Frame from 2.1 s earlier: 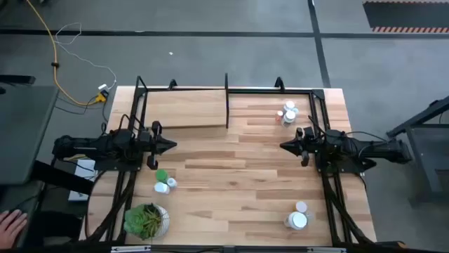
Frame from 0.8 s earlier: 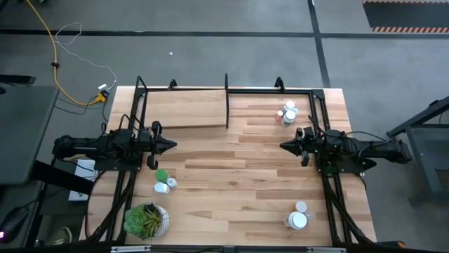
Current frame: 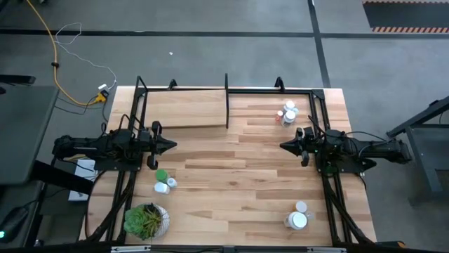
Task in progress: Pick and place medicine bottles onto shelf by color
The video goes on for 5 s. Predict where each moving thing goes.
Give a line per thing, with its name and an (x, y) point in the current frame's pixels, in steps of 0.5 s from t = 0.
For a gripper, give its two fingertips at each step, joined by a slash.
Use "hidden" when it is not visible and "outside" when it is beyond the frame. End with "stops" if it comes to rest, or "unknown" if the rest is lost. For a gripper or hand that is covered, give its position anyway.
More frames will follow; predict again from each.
robot's right gripper: (279, 145)/(279, 145) (279, 145)/(279, 145) (279, 146)/(279, 145) (279, 145)/(279, 145) (279, 145)/(279, 145) (279, 145)/(279, 145) (279, 145)/(279, 145) (279, 146)/(279, 145) (279, 145)/(279, 145) (288, 120)/(288, 120) (288, 112)/(292, 111)

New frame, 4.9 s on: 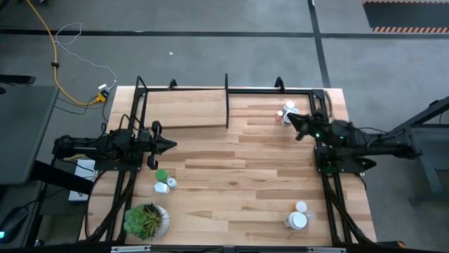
white medicine bottle: (288, 119) (288, 119) (290, 120) (292, 122) (293, 124) (293, 124) (293, 125) (281, 133) (256, 147) (233, 155) (215, 159)
robot's left gripper: (177, 144)/(177, 144) (177, 144)/(177, 144) (177, 144)/(177, 144) (177, 144)/(177, 144) (177, 144)/(177, 144) (177, 144)/(177, 144) (177, 144)/(177, 144) (176, 143)/(176, 144) (176, 140)/(174, 147) (191, 143)/(190, 157) (202, 149)/(202, 162)
robot's right gripper: (286, 114)/(287, 113) (290, 110)/(302, 110) (285, 111)/(297, 112) (283, 113)/(295, 113) (288, 118)/(300, 118) (291, 124)/(304, 123) (291, 123)/(300, 122) (281, 127)/(288, 124) (254, 147)/(258, 142) (237, 154)/(239, 148) (212, 162)/(213, 154)

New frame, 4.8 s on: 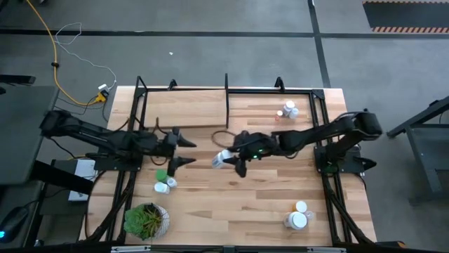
white medicine bottle: (222, 159) (207, 159) (202, 160) (200, 155) (190, 137) (184, 118) (201, 105) (208, 101) (212, 100) (212, 102) (213, 105)
robot's left gripper: (197, 147)/(197, 160) (204, 155)/(203, 168) (205, 157)/(203, 169) (202, 157)/(202, 165) (182, 128)/(187, 134) (185, 116)/(191, 120) (202, 104)/(208, 106) (209, 100)/(215, 102) (209, 101)/(215, 103) (210, 103)/(217, 105) (210, 104)/(219, 107)
robot's right gripper: (223, 160)/(224, 153) (205, 162)/(207, 153) (201, 162)/(202, 154) (203, 164)/(205, 151) (229, 155)/(233, 142) (238, 151)/(244, 140) (234, 146)/(238, 134) stops

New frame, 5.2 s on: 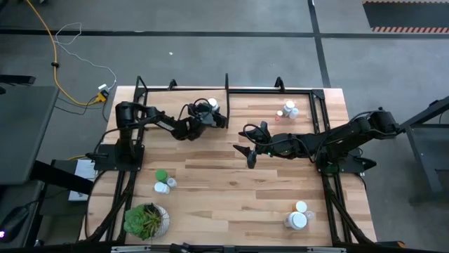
robot's left gripper: (210, 103)/(219, 107) (205, 101)/(214, 105) (206, 100)/(215, 105) (206, 105)/(215, 109) (207, 105)/(215, 110) (205, 103)/(218, 110) (205, 101)/(218, 111) (200, 112)/(211, 120) (202, 111)/(203, 112) (204, 110)/(204, 110) (204, 105)/(204, 105)

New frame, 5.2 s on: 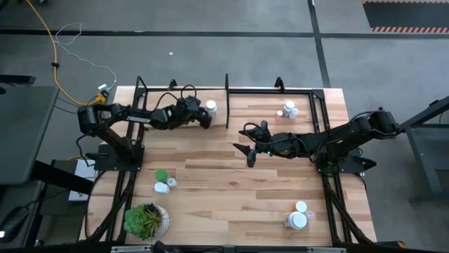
white medicine bottle: (211, 109) (211, 105) (212, 101) (213, 99) stops
robot's left gripper: (204, 109)/(204, 109) (210, 117)/(210, 117) (211, 108)/(211, 108) (214, 105)/(214, 105) (214, 106)/(214, 106) (201, 139)/(201, 139) (188, 141)/(188, 141) stops
robot's right gripper: (233, 144)/(238, 133) (233, 144)/(238, 133) (233, 144)/(238, 133) (233, 144)/(238, 133) (233, 144)/(238, 133) (233, 144)/(238, 133) (247, 122)/(257, 115) (272, 116)/(284, 115) (274, 113)/(285, 113) stops

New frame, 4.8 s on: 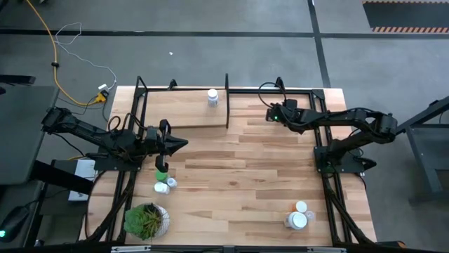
small orange medicine bottle: hidden hidden hidden hidden hidden (217, 119) (200, 119) (194, 110) (191, 123) hidden hidden
robot's right gripper: (277, 112)/(285, 113) (276, 113)/(283, 113) (276, 112)/(283, 113) (277, 112)/(282, 113) (268, 111)/(272, 110) (230, 117)/(234, 113) (202, 117)/(205, 112) (205, 110)/(209, 107) (197, 117)/(200, 112) (194, 121)/(197, 116) (202, 115)/(205, 111)

